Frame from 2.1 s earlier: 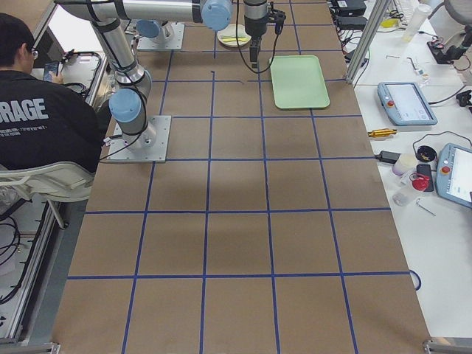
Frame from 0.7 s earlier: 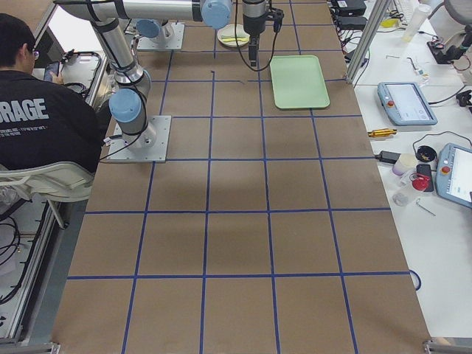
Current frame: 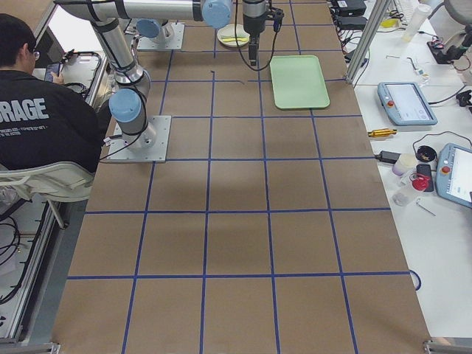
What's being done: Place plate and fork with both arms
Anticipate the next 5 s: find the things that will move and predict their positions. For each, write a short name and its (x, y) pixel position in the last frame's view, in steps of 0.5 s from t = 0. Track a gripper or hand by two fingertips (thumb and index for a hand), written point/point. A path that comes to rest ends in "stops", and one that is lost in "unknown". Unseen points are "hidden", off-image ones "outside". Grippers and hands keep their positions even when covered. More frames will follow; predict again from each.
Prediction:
white round plate: (235, 35) (235, 35) (234, 35) (234, 35) (234, 35) (242, 35) (262, 42) (288, 56) (298, 69) (303, 75) (303, 75)
yellow plastic fork: (235, 40) (235, 40) (235, 40) (235, 39) (235, 39) (242, 39) (263, 48) (289, 63) (299, 75) (304, 81) (304, 81)
pale green spoon: (235, 37) (235, 37) (234, 37) (234, 36) (234, 36) (242, 37) (262, 45) (287, 60) (297, 72) (302, 78) (302, 78)
right gripper: outside outside outside outside (234, 28)/(234, 25) (242, 27)/(242, 24) (261, 33)/(261, 30) (285, 46)/(285, 43) (295, 59)/(295, 55) (295, 55)/(295, 52) (287, 36)/(287, 32)
person's right hand: (53, 73)/(61, 72) (53, 73)/(61, 72) (53, 73)/(61, 72) (53, 73)/(62, 73) (53, 74)/(62, 73) (54, 75)/(62, 73) (50, 74)/(58, 72) (44, 73)/(52, 68) (51, 74)/(57, 71) (53, 75)/(61, 72) (51, 76)/(61, 73)

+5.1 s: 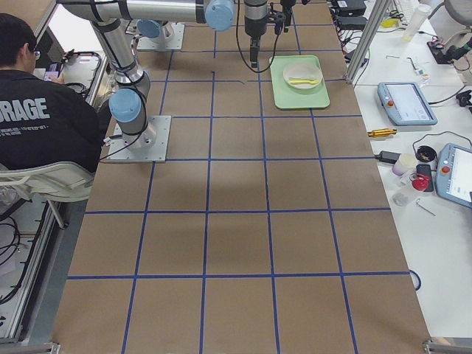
left gripper: (254, 68)/(254, 64) (266, 72)/(267, 68) (278, 76)/(279, 72) (290, 80)/(291, 77) (300, 83)/(301, 79) (302, 84)/(303, 80) (302, 85)/(303, 80) (302, 85)/(303, 80) (302, 85)/(303, 80) (302, 85)/(303, 81) (304, 88)/(304, 86)
right gripper: (286, 32)/(286, 29) outside outside outside (254, 11)/(254, 8) stops

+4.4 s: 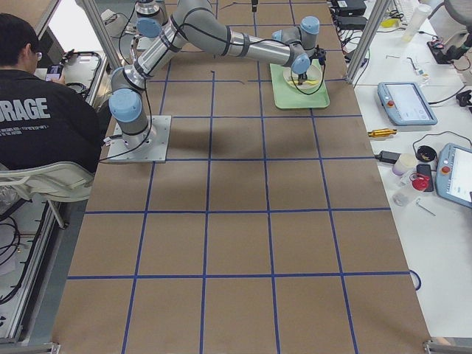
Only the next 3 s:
yellow plastic fork: (304, 81) (305, 85) (307, 89) (303, 96) (302, 100) stops
left gripper: (302, 84)/(302, 80) (303, 88)/(304, 85) (304, 91)/(305, 89) (302, 95)/(303, 91) (292, 92)/(293, 88) (272, 80)/(273, 76) (257, 71)/(257, 67)

